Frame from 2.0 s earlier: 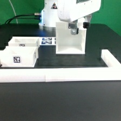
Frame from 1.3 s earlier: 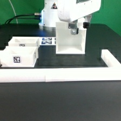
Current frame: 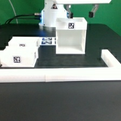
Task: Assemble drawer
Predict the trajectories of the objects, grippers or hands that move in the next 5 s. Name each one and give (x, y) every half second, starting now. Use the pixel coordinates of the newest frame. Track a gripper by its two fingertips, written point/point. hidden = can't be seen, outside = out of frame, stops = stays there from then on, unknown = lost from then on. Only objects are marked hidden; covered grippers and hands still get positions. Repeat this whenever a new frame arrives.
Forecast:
white drawer housing: (71, 36) (71, 36) (71, 36) (71, 36) (71, 36) (71, 36) (71, 36) (75, 43) (79, 46) (81, 48) (83, 49)
gripper: (72, 18)/(90, 17) (73, 19)/(90, 18) (73, 19)/(91, 19) (76, 23)/(92, 23) (81, 24)/(88, 24) (84, 24)/(85, 24) (84, 24)/(85, 24) (88, 28)/(89, 28) (96, 34)/(97, 34) (100, 36)/(101, 36) (102, 36)/(103, 36)

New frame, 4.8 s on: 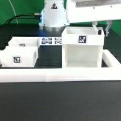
white drawer housing: (83, 50) (83, 48) (86, 47) (90, 47) (94, 47) (95, 48) (97, 50) (99, 50) stops
gripper: (101, 36)/(102, 36) (103, 36)/(104, 36) (103, 37)/(104, 37) (102, 37)/(103, 37) (102, 37)/(103, 37) (103, 38)/(103, 38) (107, 42)/(108, 42) (108, 42)/(109, 43) (106, 41)/(113, 44) (97, 32)/(112, 34) (90, 26)/(108, 26)

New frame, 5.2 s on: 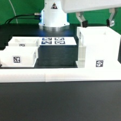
gripper: (88, 27)/(108, 26) (69, 26)/(92, 24) (63, 27)/(86, 24) (37, 33)/(58, 32) (35, 35)/(56, 34) (30, 41)/(51, 41) (22, 51)/(42, 50) (24, 54)/(43, 54) (24, 56)/(43, 56) (25, 57)/(43, 57) (31, 57)/(36, 57)

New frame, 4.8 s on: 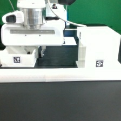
white drawer tray with knob: (19, 57) (19, 56) (19, 55) (22, 48) (27, 52) (33, 53) (38, 54) (42, 55) (46, 56) (48, 57) (52, 58)
gripper: (27, 57)/(40, 57) (33, 57)/(34, 57) (34, 57)/(35, 57) (36, 48)/(38, 48) (36, 50)/(38, 50) (43, 51)/(43, 51) (41, 51)/(42, 51) (42, 51)/(43, 51) (43, 51)/(43, 51) (44, 52)/(45, 52) (49, 53)/(49, 53)

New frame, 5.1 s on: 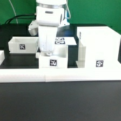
white drawer tray with knob: (53, 58) (54, 58) (56, 58) (63, 60) (64, 61) (65, 61) (66, 61) stops
gripper: (49, 54)/(49, 53) (51, 55)/(51, 54) (53, 56)/(53, 55) (57, 57)/(57, 56) (57, 57)/(57, 57) (59, 57)/(59, 57) (58, 58)/(58, 57) (58, 58)/(58, 57) (58, 58)/(58, 58) (59, 58)/(59, 58) (60, 58)/(60, 58)

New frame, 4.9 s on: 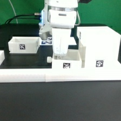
white drawer tray with knob: (66, 61) (67, 61) (68, 61) (69, 61) (70, 61) (69, 61) (70, 61) (71, 61) (72, 61) (74, 61) (74, 62)
gripper: (59, 58)/(59, 58) (60, 58)/(60, 58) (59, 58)/(59, 58) (60, 59)/(60, 58) (61, 59)/(61, 58) (61, 59)/(61, 58) (62, 59)/(62, 58) (62, 59)/(62, 58) (63, 59)/(63, 58) (64, 59)/(64, 58) (65, 59)/(65, 58)

